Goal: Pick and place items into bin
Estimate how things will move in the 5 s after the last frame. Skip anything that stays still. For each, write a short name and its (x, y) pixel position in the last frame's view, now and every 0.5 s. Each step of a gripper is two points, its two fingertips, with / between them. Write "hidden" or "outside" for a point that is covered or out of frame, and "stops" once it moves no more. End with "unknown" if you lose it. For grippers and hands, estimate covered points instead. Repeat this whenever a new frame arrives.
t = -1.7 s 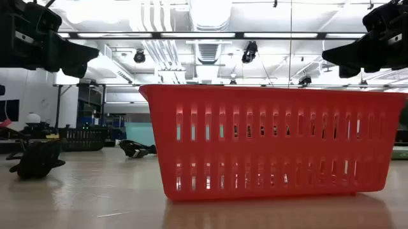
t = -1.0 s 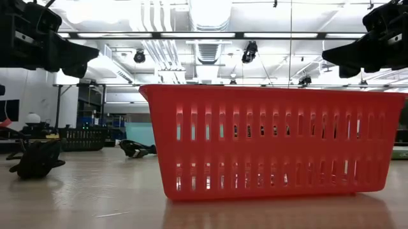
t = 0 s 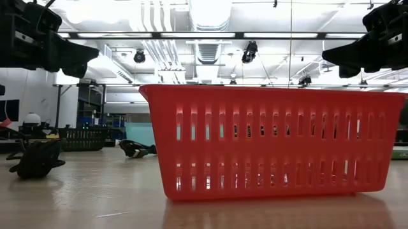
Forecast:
robot's left gripper: (98, 60)/(98, 60) (98, 60)/(98, 60) (98, 60)/(98, 60) (98, 60)/(98, 60) (98, 60)/(98, 60) (98, 60)/(98, 60) (98, 60)/(98, 60) (98, 60)/(98, 60) (98, 58)/(98, 58) (109, 39)/(106, 37) (125, 43)/(119, 35)
robot's right gripper: (322, 56)/(322, 56) (322, 56)/(322, 56) (322, 56)/(322, 56) (322, 56)/(322, 56) (322, 56)/(322, 56) (322, 56)/(322, 56) (322, 56)/(322, 56) (322, 56)/(322, 56) (321, 48)/(321, 48) (322, 34)/(317, 38) (317, 32)/(307, 39)

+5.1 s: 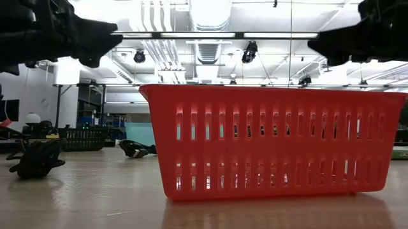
robot's left gripper: (127, 45)/(122, 37) (134, 46)/(129, 38) stops
robot's right gripper: (315, 39)/(305, 46) (302, 50)/(290, 57) (285, 93)/(274, 95) (291, 135)/(273, 136) (294, 161)/(275, 159) (289, 162)/(275, 158) (278, 156)/(276, 156) (252, 136)/(251, 135) (227, 108)/(227, 108) (213, 90)/(213, 90) (201, 92)/(201, 92)

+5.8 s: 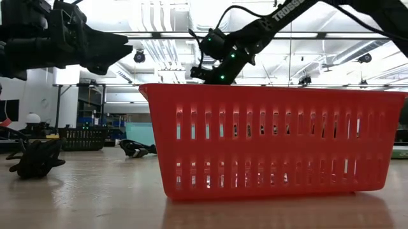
robot's right gripper: (197, 113)/(198, 113) (199, 112)/(199, 112) (197, 110)/(197, 110) (197, 110)/(198, 110) (195, 110)/(197, 111) (197, 103)/(198, 105) (213, 105)/(208, 108) (233, 126)/(228, 130) (223, 135)/(224, 134) (230, 142)/(231, 142) (228, 142)/(230, 142)

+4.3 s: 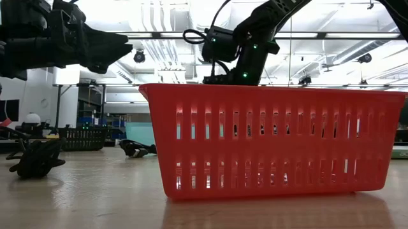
robot's right gripper: (227, 139)/(229, 138) (229, 141)/(231, 142) (222, 143)/(223, 143) (227, 156)/(228, 155) (227, 156)/(227, 155) (227, 155)/(227, 155) (217, 141)/(217, 141) (204, 111)/(204, 111) (201, 101)/(201, 101) (194, 93)/(194, 93) (197, 109)/(197, 109)

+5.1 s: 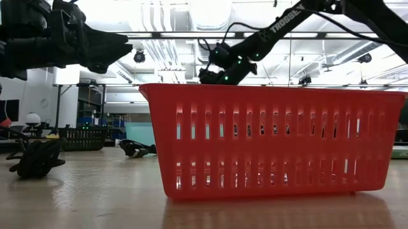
robot's left gripper: (134, 47)/(130, 40) (134, 47)/(130, 40) (134, 47)/(130, 40) (134, 47)/(130, 40) (134, 47)/(130, 40) (134, 47)/(130, 40) (134, 47)/(130, 40) (134, 47)/(130, 40) (139, 58)/(137, 49) (168, 81)/(173, 75) (161, 104)/(173, 96)
robot's right gripper: (196, 114)/(196, 114) (200, 122)/(200, 122) (201, 122)/(202, 123) (197, 115)/(200, 117) (193, 89)/(194, 91) (252, 64)/(251, 66) (294, 37)/(293, 38) (307, 35)/(306, 36) (311, 17)/(311, 19) (306, 25)/(306, 26) (306, 28)/(305, 29)

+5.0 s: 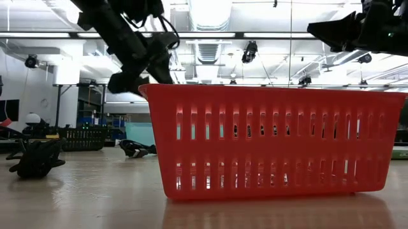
black bundled power cable: (138, 149) (138, 149) (137, 149) (137, 149) (167, 125) (210, 89) hidden hidden hidden hidden hidden
robot's left gripper: (161, 104)/(173, 96) (138, 135)/(152, 129) (132, 156)/(147, 154) (135, 156)/(143, 155) (163, 133)/(164, 133) (216, 81)/(217, 80) (193, 99)/(193, 99) (172, 116)/(172, 116) (162, 122)/(162, 123) (165, 118)/(166, 121) (172, 115)/(173, 119)

